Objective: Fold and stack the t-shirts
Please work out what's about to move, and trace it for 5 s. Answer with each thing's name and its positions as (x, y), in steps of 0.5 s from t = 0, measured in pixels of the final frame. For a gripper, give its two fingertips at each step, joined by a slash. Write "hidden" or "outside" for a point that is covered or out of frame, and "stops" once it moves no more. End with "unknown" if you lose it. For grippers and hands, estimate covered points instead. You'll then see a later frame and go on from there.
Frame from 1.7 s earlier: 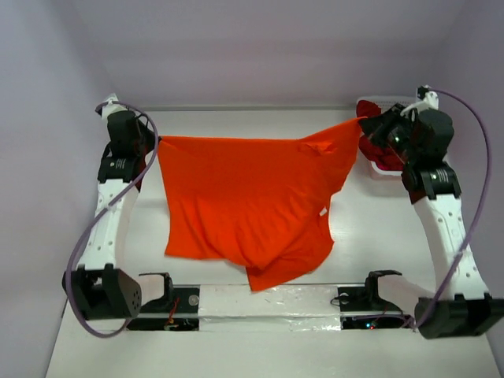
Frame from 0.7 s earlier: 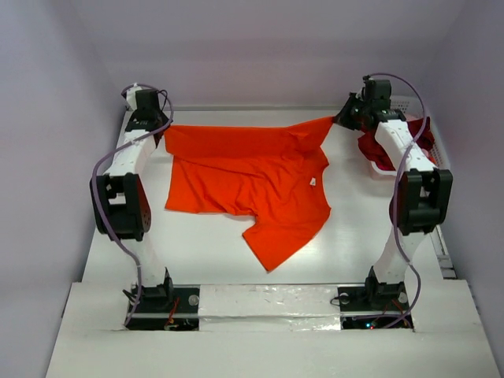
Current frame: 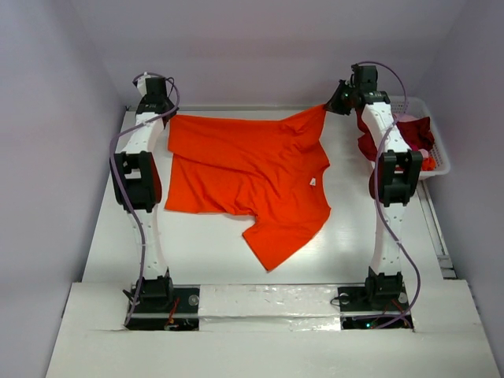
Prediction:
orange t-shirt: (254, 173) (254, 167) (255, 161) (256, 161) (257, 164) stops
robot's left gripper: (168, 113)/(170, 112) (174, 105)/(175, 104) (175, 99)/(176, 98) (170, 101)/(174, 97) (155, 109)/(170, 92) (177, 118)/(178, 117) (187, 155)/(188, 154) (195, 178)/(197, 178) (194, 179)/(195, 178) (192, 190)/(193, 190) (192, 193)/(194, 193)
robot's right gripper: (325, 107)/(325, 107) (322, 96)/(322, 96) (328, 91)/(328, 91) (327, 90)/(327, 90) (320, 88)/(333, 101) (313, 107)/(313, 107) (299, 170)/(299, 170) (296, 194)/(296, 194) (297, 203)/(297, 203) (295, 216)/(295, 216) (296, 216)/(296, 216)

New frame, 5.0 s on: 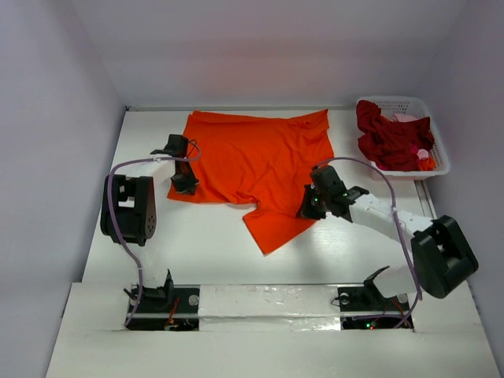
orange t-shirt: (256, 166) (256, 167) (256, 171) (261, 189) (264, 196) (265, 201) stops
robot's left gripper: (192, 193)/(194, 193) (192, 195)/(193, 194) (191, 195)/(193, 194) (191, 196)/(192, 195) (189, 204)/(190, 203) (187, 220)/(189, 219) (182, 204)/(184, 203) (178, 206)/(180, 206) (178, 208)/(179, 208) (178, 209)/(180, 208) (179, 177)/(181, 176)
robot's right gripper: (296, 216)/(296, 216) (290, 206)/(290, 206) (282, 212)/(282, 212) (292, 246)/(292, 246) (298, 255)/(298, 255) (302, 258)/(302, 258) (301, 258)/(301, 258) (297, 253)/(297, 253) (289, 242)/(289, 242) (291, 244)/(291, 244) (282, 180)/(282, 180)

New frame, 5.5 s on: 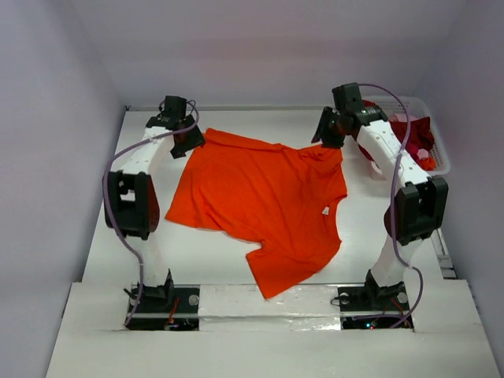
robot's left gripper: (186, 154)/(201, 146) (186, 121)/(198, 114) (192, 120)/(202, 112) (195, 120)/(204, 113) (195, 119)/(204, 111) stops
robot's right gripper: (314, 141)/(323, 145) (337, 123)/(344, 128) (337, 115)/(343, 120) (330, 137)/(334, 142) (319, 139)/(324, 143) (316, 143)/(321, 147) (317, 152)/(322, 155) (316, 150)/(320, 153) (314, 146)/(318, 149) (313, 147)/(316, 150) (314, 149)/(314, 149)

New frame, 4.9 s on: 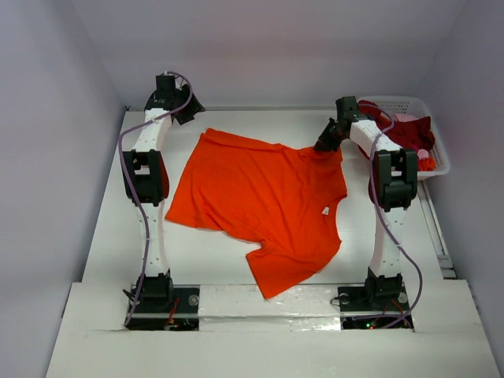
orange t-shirt: (265, 201) (265, 201) (265, 201) (265, 201) (265, 201) (265, 201) (265, 201) (265, 200) (264, 197) (254, 185) (254, 185)
robot's left gripper: (194, 117)/(203, 110) (192, 115)/(201, 108) (197, 124)/(205, 117) (206, 131)/(211, 126) (208, 130)/(211, 128) (208, 132)/(212, 128) (211, 131)/(212, 130) (211, 131)/(211, 130) (203, 127)/(204, 126) (187, 114)/(188, 113) (187, 117)/(188, 116)
robot's right gripper: (313, 148)/(314, 149) (313, 149)/(313, 149) (312, 149)/(312, 149) (312, 147)/(312, 147) (311, 145)/(311, 145) (311, 144)/(311, 144) (310, 144)/(310, 144) (311, 142)/(311, 142) (312, 124)/(312, 124) (311, 128)/(311, 128) (310, 127)/(310, 127)

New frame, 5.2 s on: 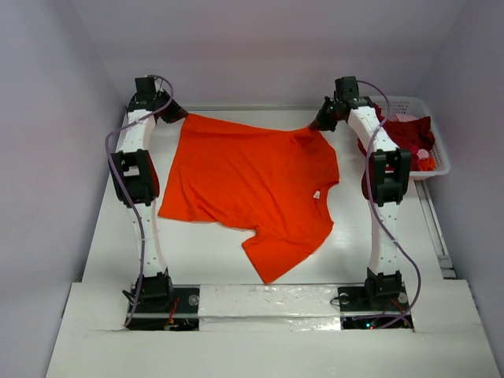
orange t-shirt: (254, 185) (255, 185) (254, 186) (253, 187) (254, 193) (253, 194) (253, 195) (254, 199) stops
robot's left gripper: (186, 114)/(187, 113) (185, 114)/(186, 113) (184, 118)/(185, 117) (180, 111)/(181, 109) (181, 122)/(182, 121) (179, 126)/(181, 125) (181, 127)/(183, 125) (180, 139)/(182, 138) (178, 142)/(180, 141) (179, 146)/(180, 145) (180, 159)/(181, 158)
robot's right gripper: (310, 128)/(310, 128) (311, 120)/(311, 120) (310, 133)/(310, 133) (310, 138)/(310, 138) (303, 148)/(303, 148) (305, 153)/(305, 153) (304, 154)/(304, 154) (303, 164)/(303, 164) (304, 167)/(304, 167) (305, 170)/(305, 170) (306, 184)/(306, 184)

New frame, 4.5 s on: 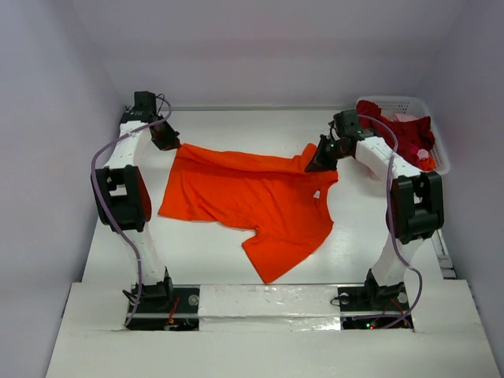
robot's left gripper: (179, 146)/(180, 145) (180, 159)/(181, 158) (177, 161)/(179, 160) (174, 167)/(175, 166) (173, 174)/(174, 173) (169, 176)/(172, 174) (157, 188)/(177, 170) (147, 170)/(168, 150) (164, 199)/(168, 196) (165, 197)/(171, 192) (163, 194)/(171, 188)
robot's right gripper: (305, 170)/(305, 170) (306, 184)/(306, 184) (303, 186)/(303, 186) (301, 186)/(301, 186) (299, 189)/(299, 189) (297, 193)/(297, 193) (289, 186)/(309, 196) (296, 166)/(317, 174) (305, 218)/(321, 221) (297, 262)/(315, 263) (270, 275)/(290, 272)

